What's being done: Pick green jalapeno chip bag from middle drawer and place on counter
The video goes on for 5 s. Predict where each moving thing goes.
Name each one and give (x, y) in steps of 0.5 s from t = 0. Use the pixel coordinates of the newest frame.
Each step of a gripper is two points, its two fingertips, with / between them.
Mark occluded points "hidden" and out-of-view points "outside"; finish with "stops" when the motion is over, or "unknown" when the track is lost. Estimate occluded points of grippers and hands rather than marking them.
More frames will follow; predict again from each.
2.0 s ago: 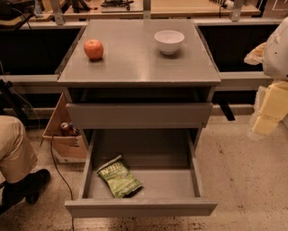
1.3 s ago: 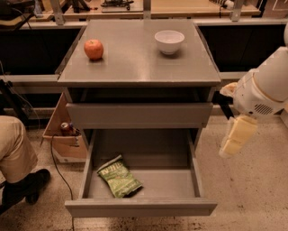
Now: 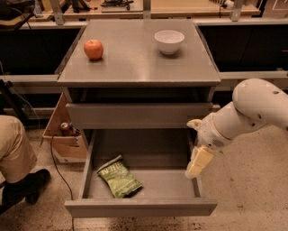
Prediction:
robot gripper: (189, 176)/(188, 124) (176, 175)/(178, 128) (164, 174)/(168, 132) (153, 175)/(158, 136) (147, 177)/(152, 139) (142, 178)/(148, 141) (135, 180)/(142, 144) (129, 183)/(134, 149) (125, 184)/(129, 156) (123, 184)/(126, 164) (120, 178)/(121, 172)

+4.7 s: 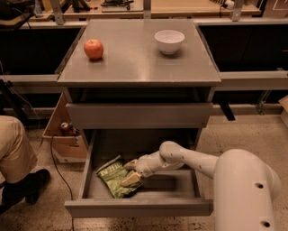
green jalapeno chip bag: (118, 178) (118, 179) (117, 179) (125, 175) (134, 167) (142, 159) (151, 151) (151, 149) (153, 141) (155, 131) (156, 117)
robot gripper: (122, 184)/(125, 166) (120, 177)/(120, 172) (120, 175)/(120, 173) (125, 168)/(125, 166) (134, 159)/(134, 157) (141, 151)/(141, 149) (149, 142)/(149, 140) (149, 141)/(149, 139) (151, 133)/(151, 130) (152, 122)/(152, 119) (151, 107)/(151, 104)

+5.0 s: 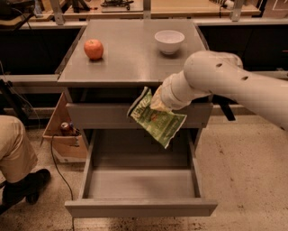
green jalapeno chip bag: (156, 117) (159, 107) (161, 96) (163, 79) (165, 63) (167, 52) (168, 47) (169, 54) (168, 60) stops
robot gripper: (151, 107)/(151, 104) (154, 95)/(155, 92) (155, 84)/(156, 81) (157, 67)/(158, 64) (158, 50)/(158, 46) (161, 39)/(161, 36) (163, 35)/(164, 32) (164, 42)/(165, 39) (164, 51)/(164, 47) (163, 59)/(164, 40) (170, 64)/(171, 19)

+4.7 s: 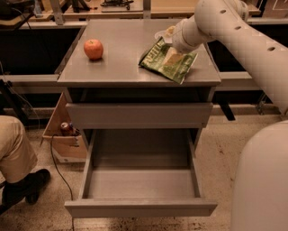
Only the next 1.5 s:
robot gripper: (163, 65)/(164, 35) (173, 63)/(175, 11) (192, 57)/(194, 1) (208, 51)/(209, 0)

